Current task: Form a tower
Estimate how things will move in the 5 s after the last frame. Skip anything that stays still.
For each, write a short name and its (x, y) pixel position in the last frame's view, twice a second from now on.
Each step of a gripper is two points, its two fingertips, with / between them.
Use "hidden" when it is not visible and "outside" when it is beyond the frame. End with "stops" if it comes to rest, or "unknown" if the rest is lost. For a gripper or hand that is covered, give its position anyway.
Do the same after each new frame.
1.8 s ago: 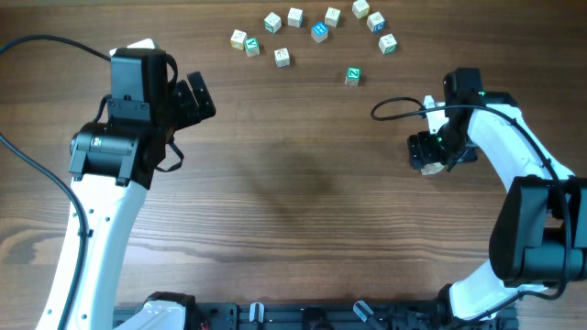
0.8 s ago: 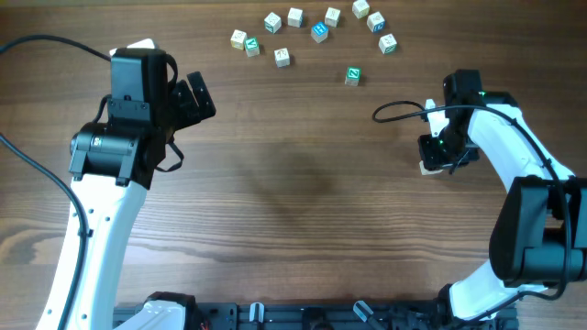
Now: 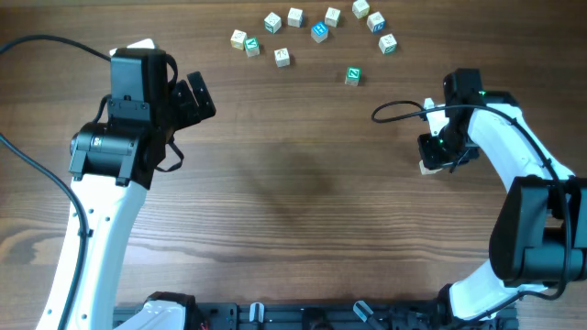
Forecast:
robot's right gripper: (428, 164)/(439, 162) (426, 163)/(437, 161) (427, 163)/(440, 160) (417, 165)/(450, 158) (414, 158)/(457, 154) (418, 122)/(448, 159) (424, 132)/(445, 174) (435, 137)/(454, 177) (433, 140)/(453, 178) (422, 148)/(441, 184) (429, 151)/(442, 178)

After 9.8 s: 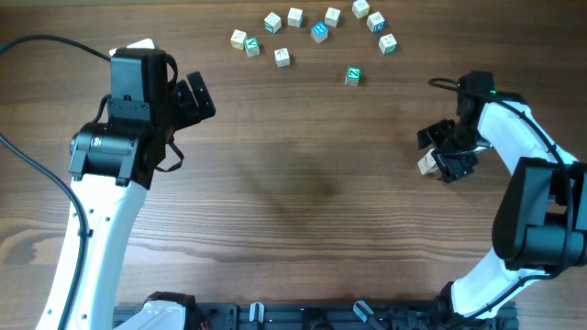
wooden letter block with red marking: (427, 165) (427, 165) (427, 165) (427, 165) (427, 165) (424, 164) (420, 162) (415, 159) (418, 168) stops
wooden picture block with green letter: (437, 157) (437, 157) (437, 157) (437, 157) (437, 157) (434, 156) (429, 154) (425, 153) (427, 160) stops
robot's right gripper: (423, 149)/(440, 178) (429, 133)/(460, 166) (424, 124)/(469, 128) (404, 159)/(444, 152) (408, 166)/(442, 159) (415, 166)/(437, 162) (421, 165)/(432, 163) (411, 156)/(422, 158) (415, 165)/(426, 167) (406, 159)/(437, 167) (403, 163)/(446, 174)

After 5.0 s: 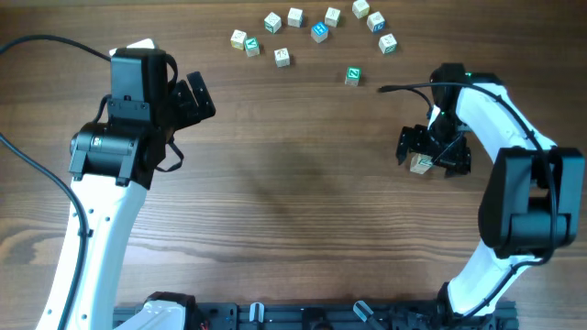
robot's right gripper: (403, 163)/(445, 175) (411, 159)/(443, 168) (412, 153)/(438, 161) (419, 157)/(433, 160) (412, 155)/(440, 162) (404, 159)/(432, 166) (407, 160)/(428, 165) (411, 162)/(423, 164) (411, 162)/(423, 164) (405, 161)/(428, 165) (402, 160)/(432, 166)

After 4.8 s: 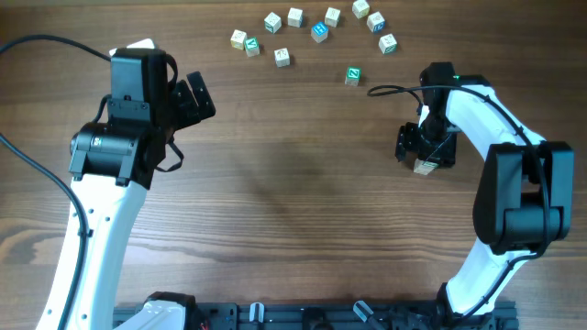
robot's left gripper: (148, 105)/(199, 88) (148, 105)/(199, 88) (148, 105)/(199, 88) (148, 105)/(199, 88) (148, 105)/(199, 88) (148, 105)/(199, 88) (148, 105)/(199, 88) (148, 105)/(199, 88) (148, 105)/(199, 88) (123, 174)/(177, 158) (128, 200)/(175, 183)
robot's right gripper: (402, 160)/(432, 166) (399, 159)/(435, 167) (399, 162)/(436, 170) (400, 163)/(443, 171) (431, 145)/(483, 158) (497, 269)/(561, 276) (485, 190)/(543, 192) (427, 164)/(471, 163) (421, 168)/(464, 168) stops

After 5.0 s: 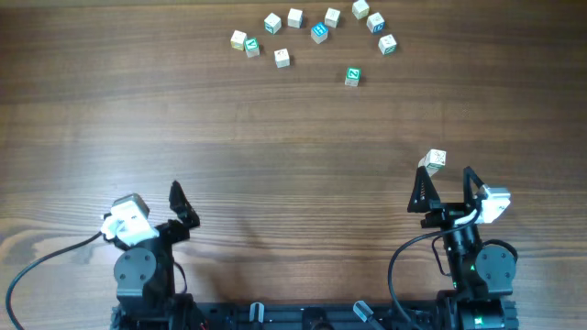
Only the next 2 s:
robot's left gripper: (128, 200)/(175, 183) (143, 178)/(192, 172) stops

